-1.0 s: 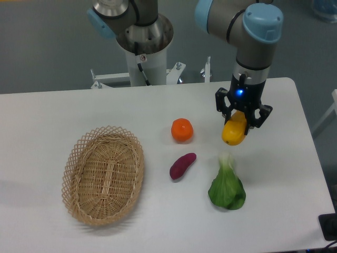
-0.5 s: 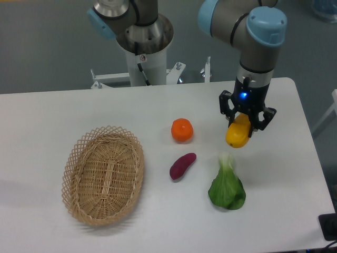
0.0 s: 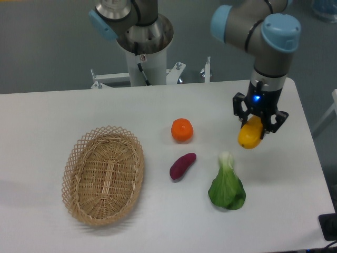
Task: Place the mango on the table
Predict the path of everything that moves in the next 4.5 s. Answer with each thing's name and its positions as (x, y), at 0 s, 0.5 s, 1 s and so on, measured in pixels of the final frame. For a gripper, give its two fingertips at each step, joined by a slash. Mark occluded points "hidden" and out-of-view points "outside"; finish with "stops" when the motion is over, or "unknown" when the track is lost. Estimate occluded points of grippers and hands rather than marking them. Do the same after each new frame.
yellow mango: (251, 132) (264, 138) (259, 142) (254, 141) (252, 140) stops
gripper: (259, 137)/(242, 129) (275, 141)/(259, 132) (268, 147)/(254, 138) (263, 144)/(249, 135) (260, 143)/(246, 134) (258, 143)/(244, 133) (259, 144)/(242, 132) (270, 144)/(246, 129) (282, 134)/(256, 118) (284, 112)/(257, 95)

